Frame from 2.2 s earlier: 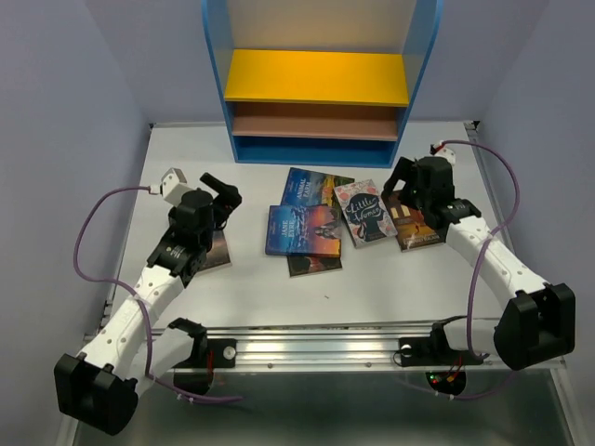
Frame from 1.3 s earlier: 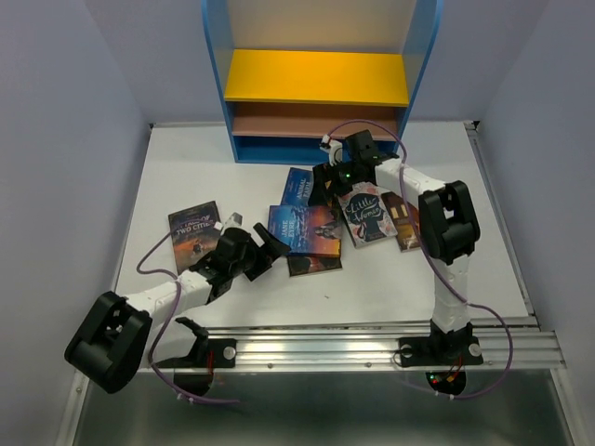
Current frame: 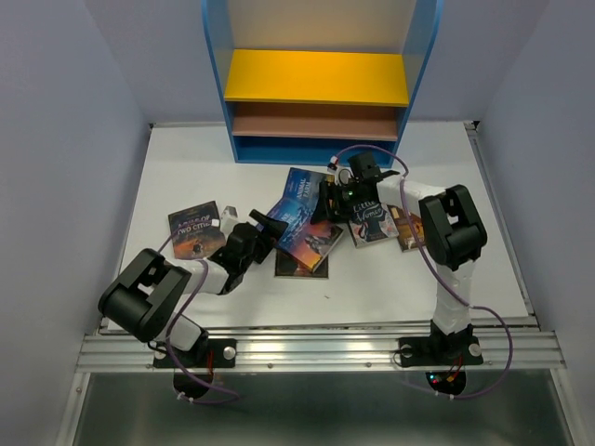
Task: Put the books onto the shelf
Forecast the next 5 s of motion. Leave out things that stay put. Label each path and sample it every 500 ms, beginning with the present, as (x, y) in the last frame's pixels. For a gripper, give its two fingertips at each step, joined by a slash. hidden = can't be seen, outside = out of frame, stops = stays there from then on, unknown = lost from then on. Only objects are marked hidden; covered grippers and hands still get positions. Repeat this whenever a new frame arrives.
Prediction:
blue Jane Eyre book: (303, 233) (301, 231) (298, 230) (298, 228) (297, 226) (276, 166) (278, 53) (259, 33) (253, 34) (246, 37) (241, 39)
dark Three Days to See book: (302, 242) (297, 244) (292, 246) stops
robot's left gripper: (272, 242)/(286, 224) (272, 235)/(285, 220) (278, 224)/(291, 213) (287, 226)/(292, 223) (285, 221)/(292, 219) (267, 159)/(277, 160) (267, 58)/(279, 58) (253, 29)/(263, 28) (242, 30)/(252, 29) (242, 38)/(252, 37) (223, 45)/(246, 38)
robot's right gripper: (310, 224)/(324, 225) (312, 231)/(322, 232) (312, 235)/(320, 235) (311, 238)/(318, 239) (304, 230)/(325, 228) (347, 161)/(380, 161) (363, 158)/(396, 160) (367, 159)/(400, 159) (362, 164)/(393, 164) stops

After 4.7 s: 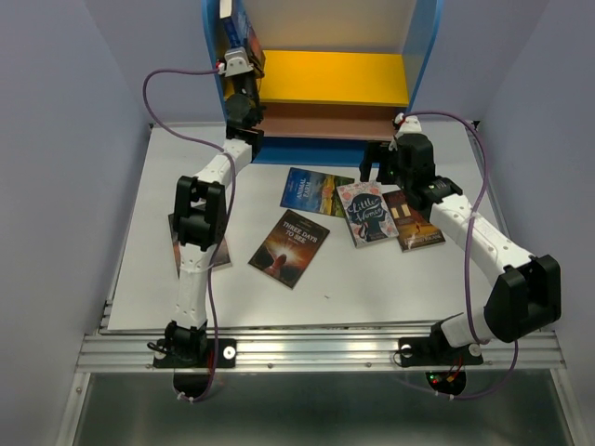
dark Three Days to See book: (289, 248) (289, 248) (289, 248) (289, 248) (289, 248) (289, 248) (289, 248) (292, 250) (298, 254) (304, 255) (311, 254)
robot's left gripper: (234, 41)/(243, 39) (222, 49)/(249, 41) (216, 60)/(248, 48) (206, 81)/(239, 67) (210, 128)/(242, 115) (245, 208)/(273, 201) (256, 232)/(281, 227) (271, 237)/(283, 235) (277, 249)/(283, 248) (281, 251)/(286, 250) (285, 254)/(291, 254)
robot's right gripper: (362, 165)/(393, 165) (361, 165)/(393, 166) (359, 167)/(390, 167) (357, 171)/(388, 171) (350, 191)/(377, 192) (337, 223)/(361, 230) (319, 243)/(341, 257) (304, 239)/(324, 255) (304, 237)/(324, 251) (301, 230)/(311, 238) (301, 230)/(315, 240)

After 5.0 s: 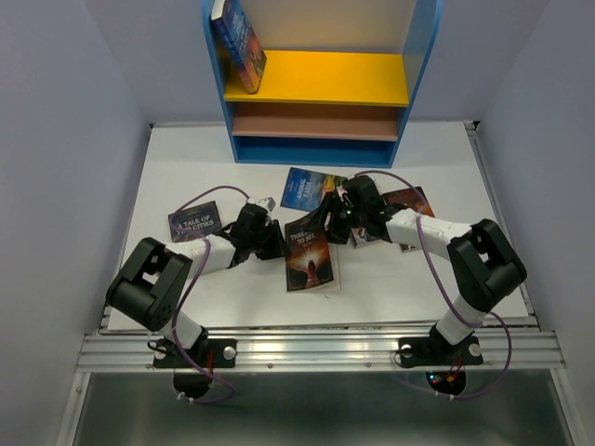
dark Three Days to See book: (311, 254) (311, 254) (310, 245) (307, 232) (305, 226) (295, 173) (284, 103) (274, 28) (263, 32) (259, 36) (255, 39)
robot's left gripper: (285, 254)/(291, 254) (285, 255)/(292, 254) (276, 252)/(296, 247) (287, 239)/(301, 241) (296, 233)/(299, 234) (289, 221)/(291, 222) (282, 118)/(285, 119) (272, 26)/(275, 27) (261, 45)/(265, 45) (259, 50)/(262, 50) (252, 52)/(263, 51)
robot's right gripper: (301, 231)/(315, 240) (315, 242)/(317, 243) (315, 232)/(315, 232) (313, 218)/(313, 218) (313, 214)/(314, 214) (325, 183)/(345, 188) (377, 161)/(407, 171) (374, 167)/(406, 174) (379, 164)/(411, 171) stops

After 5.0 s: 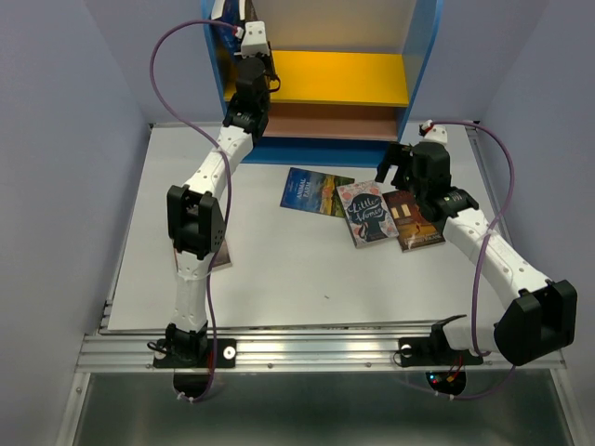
floral Little Women book: (366, 213) (366, 213) (366, 213) (366, 213) (366, 213) (366, 213) (366, 213) (360, 216) (354, 219) (349, 220) (349, 212)
robot's left gripper: (252, 52)/(263, 51) (251, 58)/(266, 56) (252, 57)/(256, 56) (245, 57)/(256, 56) (236, 51)/(254, 49) (214, 57)/(250, 53) (225, 115)/(259, 109) (294, 188)/(318, 184) (321, 214)/(341, 209) (326, 228)/(344, 223) (333, 226)/(339, 225)
robot's right gripper: (381, 165)/(412, 171) (379, 166)/(411, 172) (377, 167)/(409, 173) (376, 168)/(408, 173) (374, 169)/(405, 173) (371, 170)/(402, 174) (367, 177)/(397, 181) (356, 196)/(382, 202) (351, 209)/(373, 217) (345, 211)/(365, 221) (345, 212)/(364, 221)

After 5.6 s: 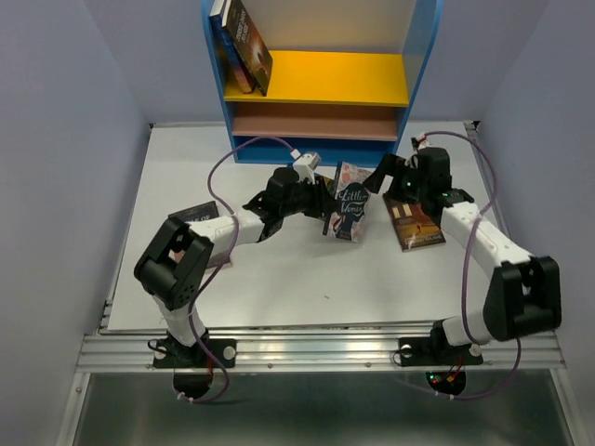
floral Little Women book: (349, 203) (332, 127) (313, 63) (285, 45) (275, 46) (265, 49) stops
robot's left gripper: (334, 203)/(340, 204) (313, 146)/(322, 149) (298, 71)/(308, 73) (279, 56)/(288, 57) (267, 57)/(277, 57) (254, 62)/(268, 59) (253, 68)/(274, 64) (243, 70)/(273, 63) (243, 87)/(277, 80) (240, 158)/(269, 147) (265, 211)/(289, 199)
robot's right gripper: (362, 184)/(386, 192) (396, 160)/(425, 170) (395, 163)/(424, 172) (389, 170)/(418, 177) (386, 170)/(416, 176) (386, 169)/(416, 175) (384, 171)/(414, 176) (381, 173)/(410, 177) (377, 174)/(405, 177) (344, 177)/(367, 173) (318, 184)/(337, 175)

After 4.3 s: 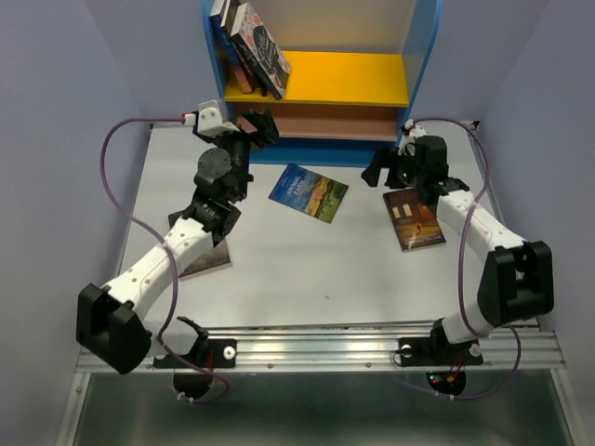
blue and green Animal Farm book: (310, 193) (310, 193) (310, 193) (301, 206) (301, 210) (301, 210) (301, 210) (301, 210) (298, 211) (297, 202) (298, 198)
robot's left gripper: (235, 115)/(268, 106) (259, 204)/(284, 193) (267, 215)/(289, 202) (269, 217)/(288, 202) (274, 213)/(291, 199) (275, 213)/(291, 199) (275, 214)/(291, 199) (274, 214)/(291, 199) (276, 219)/(294, 205) (284, 210)/(299, 199) (288, 195)/(289, 194)
robot's right gripper: (361, 174)/(387, 174) (324, 180)/(344, 171) (309, 183)/(326, 172) (301, 206)/(319, 200) (304, 205)/(320, 206) (309, 204)/(321, 206) (306, 198)/(314, 200) (310, 203)/(314, 204) (312, 207)/(312, 207) (313, 191)/(313, 191) (315, 184)/(326, 191)

